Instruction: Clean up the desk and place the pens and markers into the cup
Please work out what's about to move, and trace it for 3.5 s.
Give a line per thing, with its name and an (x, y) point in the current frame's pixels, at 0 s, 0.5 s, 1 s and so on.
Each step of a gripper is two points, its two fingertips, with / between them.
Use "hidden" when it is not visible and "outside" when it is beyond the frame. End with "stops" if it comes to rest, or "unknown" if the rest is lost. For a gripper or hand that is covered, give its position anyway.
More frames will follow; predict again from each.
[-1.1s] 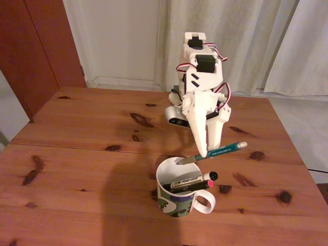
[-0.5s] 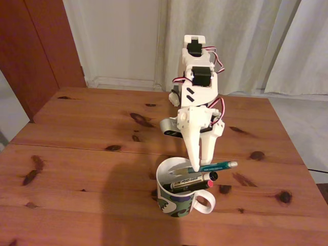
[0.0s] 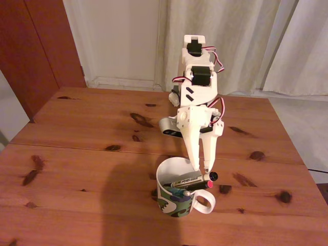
gripper: (199, 173)/(203, 174) (198, 115)/(198, 115) (213, 114)/(213, 114) (196, 113)/(196, 113) (191, 108)/(191, 108) (191, 116)/(191, 116) stops

